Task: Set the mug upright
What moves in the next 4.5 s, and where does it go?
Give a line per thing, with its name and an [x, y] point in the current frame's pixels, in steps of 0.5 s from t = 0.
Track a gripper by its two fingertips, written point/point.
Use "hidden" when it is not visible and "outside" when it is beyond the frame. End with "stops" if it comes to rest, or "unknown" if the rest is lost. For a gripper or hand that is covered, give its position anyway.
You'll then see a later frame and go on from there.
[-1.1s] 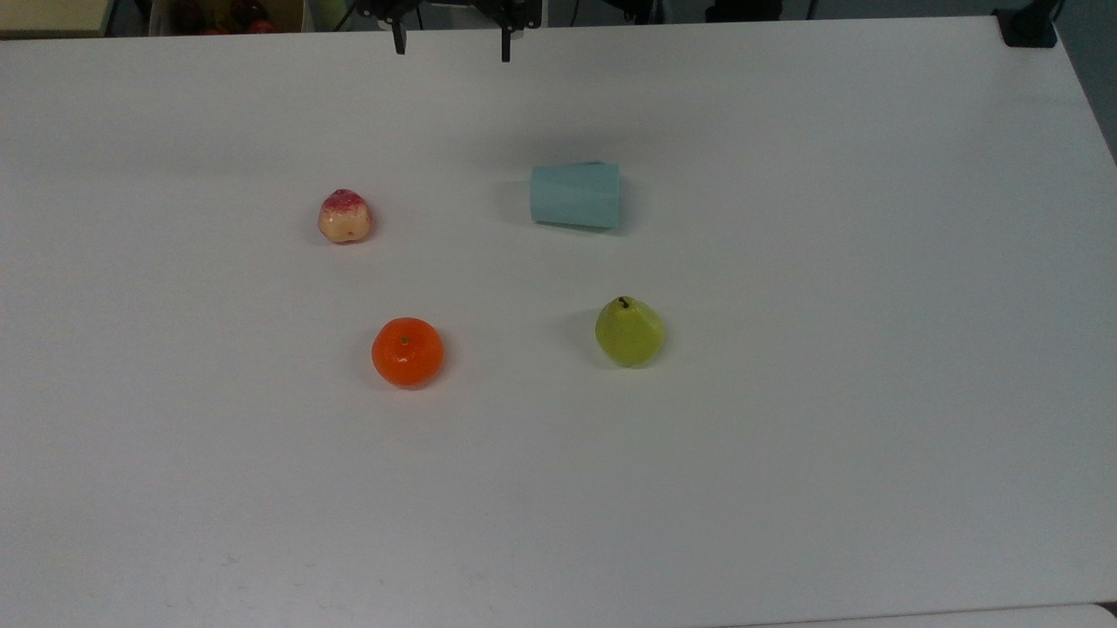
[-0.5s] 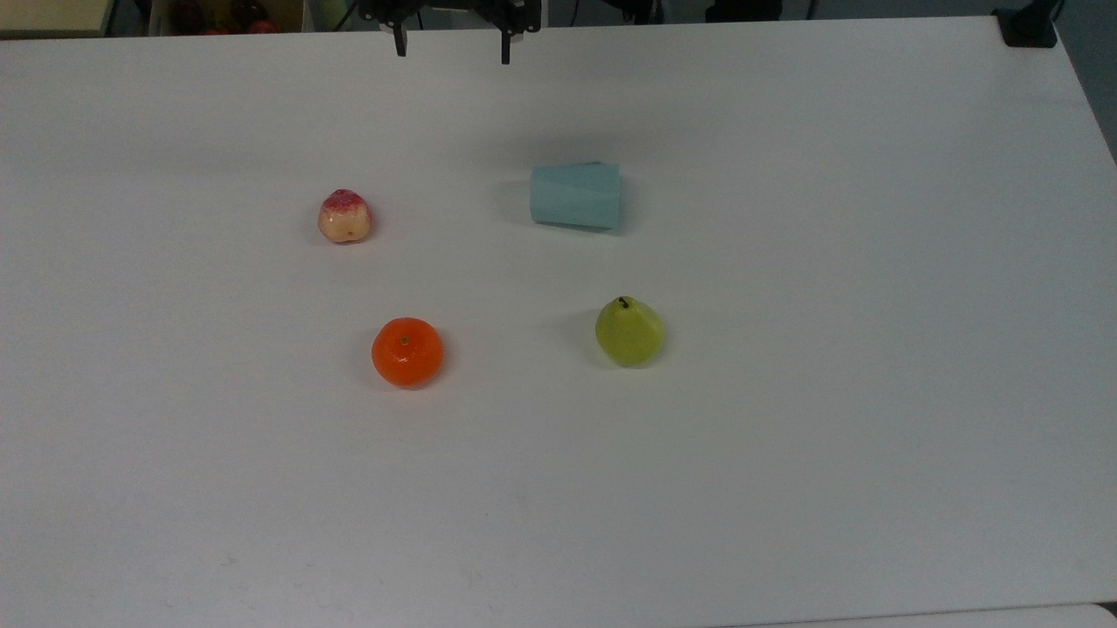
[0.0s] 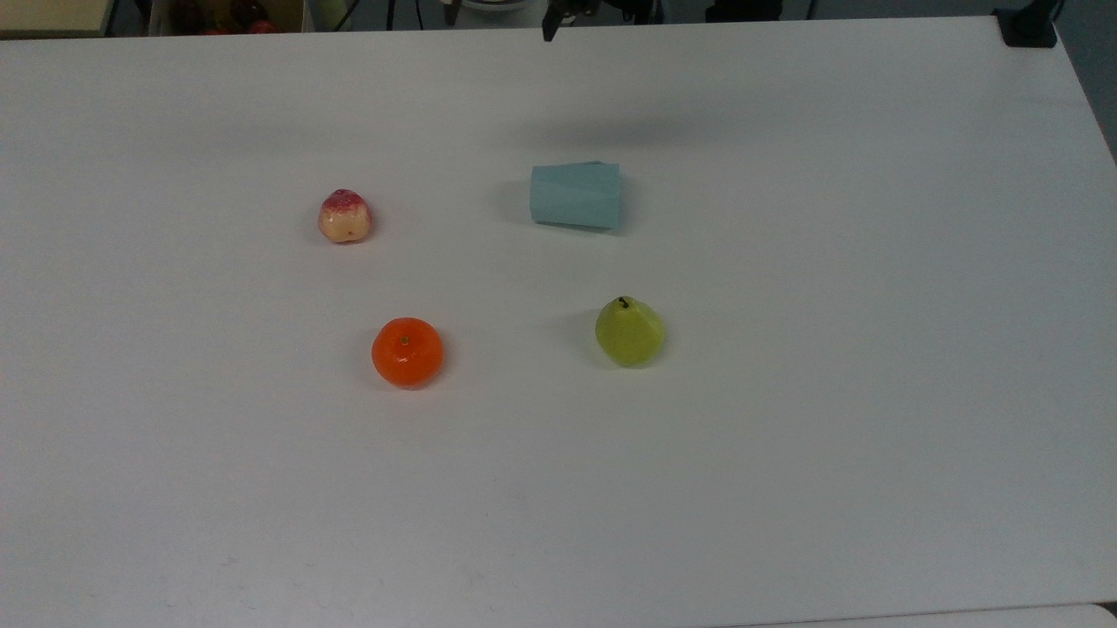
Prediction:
teal faceted mug: [578, 195] [578, 195] [578, 195] [577, 196] [579, 195] [584, 187] [588, 176] [585, 203] [569, 217] [565, 220]
gripper: [456, 28]/[545, 38] [572, 42]/[635, 67] [590, 113]/[634, 143] [582, 159]/[619, 190] [553, 183]/[573, 199] [552, 175]/[557, 179] [550, 174]/[558, 176] [553, 217]/[561, 217] [519, 238]/[540, 232] [477, 205]/[555, 186]

